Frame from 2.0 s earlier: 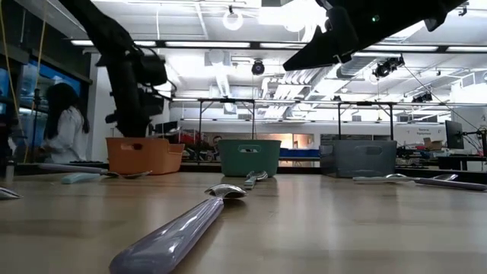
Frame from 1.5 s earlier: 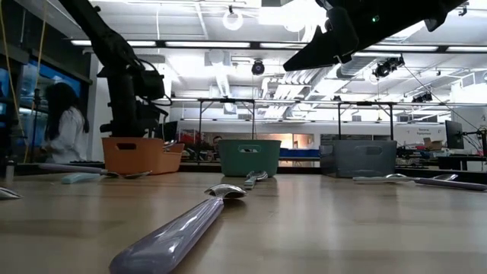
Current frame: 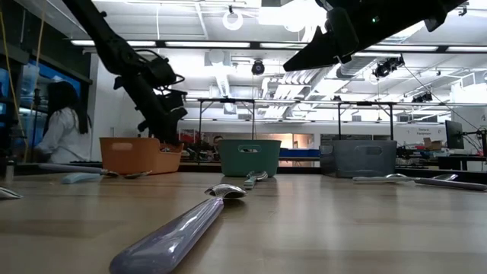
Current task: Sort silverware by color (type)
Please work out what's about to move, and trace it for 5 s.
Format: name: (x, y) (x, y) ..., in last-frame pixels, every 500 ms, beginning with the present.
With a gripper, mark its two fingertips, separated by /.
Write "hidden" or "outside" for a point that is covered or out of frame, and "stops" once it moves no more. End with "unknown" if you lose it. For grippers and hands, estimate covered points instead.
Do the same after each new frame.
gray-handled spoon: (5, 194) (5, 194) (5, 194) (5, 194) (5, 194) (5, 194) (5, 194) (5, 194) (3, 194) (19, 148) (40, 91)
robot's left gripper: (178, 145)/(178, 145) (173, 140)/(173, 140) (176, 122)/(176, 122) (182, 91)/(182, 91) (165, 97)/(165, 97) (123, 110)/(123, 110) (40, 112)/(35, 110) outside outside outside outside
robot's right gripper: (285, 67)/(285, 67) (285, 67)/(285, 67) (281, 75)/(281, 75) (250, 99)/(250, 99) (249, 101)/(249, 101) (244, 124)/(244, 124) (242, 120)/(242, 120) (244, 120)/(244, 120) (245, 122)/(245, 122) (245, 123)/(245, 123) (248, 132)/(248, 132)

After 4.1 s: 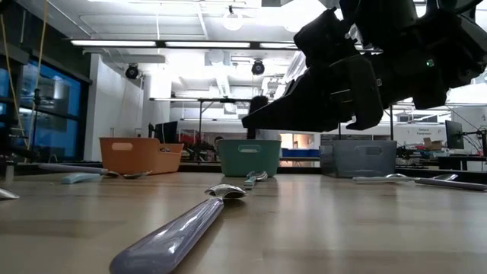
gray-handled spoon: (3, 194) (23, 137) (56, 86) (136, 62) (185, 49) (188, 52) (197, 55) (239, 54) (283, 73) (314, 105) (345, 137)
robot's left gripper: outside outside (22, 115)/(17, 112) (170, 61)/(168, 58) (189, 61)/(188, 58) (192, 62)/(191, 60) (196, 75)/(192, 66) (195, 82)/(192, 74) stops
robot's right gripper: (245, 122)/(245, 122) (245, 124)/(245, 124) (248, 130)/(248, 130) (207, 72)/(208, 73) (180, 31)/(188, 42) (180, 36)/(181, 37) (184, 48)/(185, 49) (225, 40)/(225, 40) (294, 90)/(294, 90) (319, 122)/(319, 122) (337, 146)/(337, 146)

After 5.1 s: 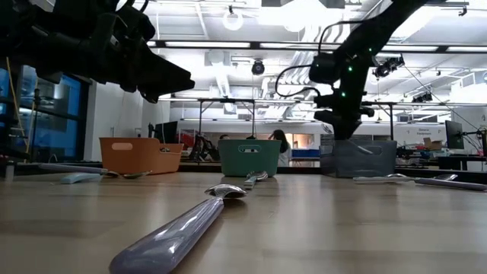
robot's left gripper: (194, 84)/(191, 77) (194, 84)/(190, 77) (194, 84)/(190, 77) (194, 84)/(190, 77) (193, 88)/(189, 81) (183, 115)/(179, 110) (149, 152)/(147, 154) (123, 151)/(119, 155) (102, 136)/(100, 134) (90, 160)/(88, 161) (84, 171)/(82, 172)
robot's right gripper: (339, 146)/(339, 146) (347, 160)/(347, 160) (344, 162)/(347, 160) (335, 131)/(335, 131) (294, 113)/(294, 113) (284, 105)/(284, 105) (283, 94)/(283, 94) (279, 89)/(279, 89) (275, 97)/(275, 97) stops

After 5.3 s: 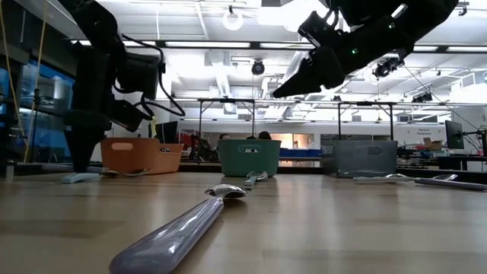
purple-handled spoon: (92, 170) (124, 131) (147, 113) hidden hidden hidden hidden hidden hidden hidden hidden
pale green-handled spoon: (402, 179) (402, 179) (402, 179) (402, 179) (402, 179) (402, 179) (402, 179) (402, 179) (406, 179) (404, 175) (396, 167)
robot's left gripper: (82, 173)/(81, 174) (107, 137)/(107, 137) (147, 104)/(147, 104) (140, 144)/(140, 144) (137, 161)/(138, 161) (150, 130)/(153, 130) (172, 106)/(175, 104) (169, 102)/(168, 99) (161, 97)/(160, 93) (158, 94)/(156, 90) (155, 92)/(152, 89)
robot's right gripper: (274, 94)/(274, 94) (274, 94)/(274, 94) (274, 94)/(274, 94) (274, 94)/(274, 94) (274, 94)/(274, 94) (288, 98)/(288, 98) (351, 148)/(350, 146) (374, 179)/(369, 175) (374, 186)/(372, 184) (373, 178)/(373, 178) (364, 171)/(363, 171)

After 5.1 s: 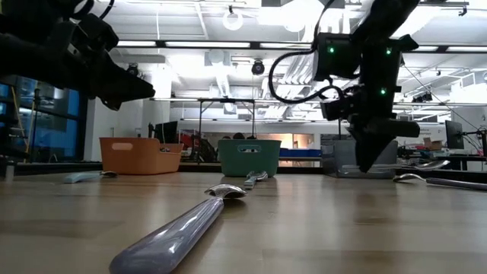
pale green-handled spoon: (394, 166) (323, 127) hidden hidden hidden hidden hidden hidden hidden hidden hidden
robot's left gripper: (155, 92)/(152, 89) (153, 91)/(150, 87) (153, 91)/(151, 87) (153, 91)/(151, 87) (153, 91)/(151, 87) (153, 91)/(151, 87) (154, 91)/(151, 87) (154, 92)/(151, 88) (161, 99)/(161, 99) (157, 121)/(157, 121) (162, 128)/(162, 128)
robot's right gripper: (362, 170)/(362, 169) (301, 121)/(300, 121) (258, 124)/(258, 124) (238, 140)/(238, 140) (236, 143)/(235, 143) (244, 148)/(243, 147) (242, 146)/(238, 143) (249, 116)/(249, 116) (271, 94)/(271, 94) (285, 104)/(285, 104) (284, 100)/(284, 100)

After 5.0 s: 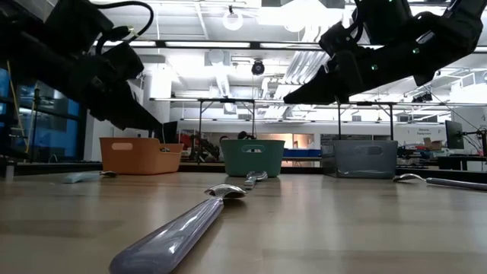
robot's left gripper: (162, 128)/(162, 128) (164, 137)/(164, 137) (165, 134)/(165, 134) (169, 128)/(169, 128) (166, 119)/(166, 119) (182, 126)/(182, 126) (214, 155)/(214, 155) (212, 160)/(211, 160) (206, 166)/(205, 167) (204, 164)/(204, 165) (197, 172)/(197, 173)
robot's right gripper: (284, 100)/(284, 100) (285, 99)/(285, 99) (278, 107)/(278, 107) (271, 118)/(271, 118) (271, 116)/(271, 116) (271, 116)/(271, 117) (273, 122)/(273, 123) (273, 124)/(273, 124) (286, 123)/(285, 124) (350, 127)/(351, 128) (452, 134)/(449, 139)

